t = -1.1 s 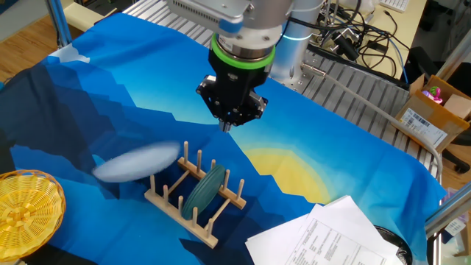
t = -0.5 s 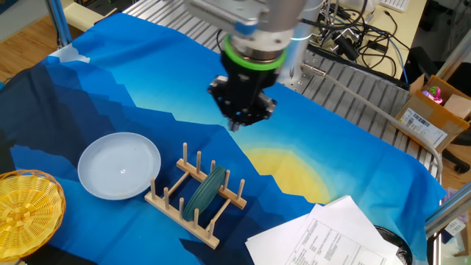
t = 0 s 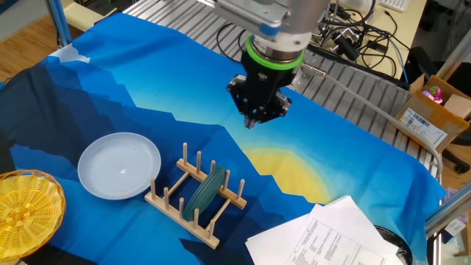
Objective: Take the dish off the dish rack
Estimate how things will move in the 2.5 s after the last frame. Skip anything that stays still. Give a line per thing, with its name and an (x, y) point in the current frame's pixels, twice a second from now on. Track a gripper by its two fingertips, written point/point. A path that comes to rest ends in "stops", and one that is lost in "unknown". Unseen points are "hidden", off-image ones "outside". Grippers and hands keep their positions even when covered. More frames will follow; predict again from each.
black robot gripper: (247, 127)/(250, 128) (255, 117)/(264, 122) (263, 107)/(276, 114) (267, 100)/(283, 108) (262, 95)/(289, 108) (263, 94)/(289, 108)

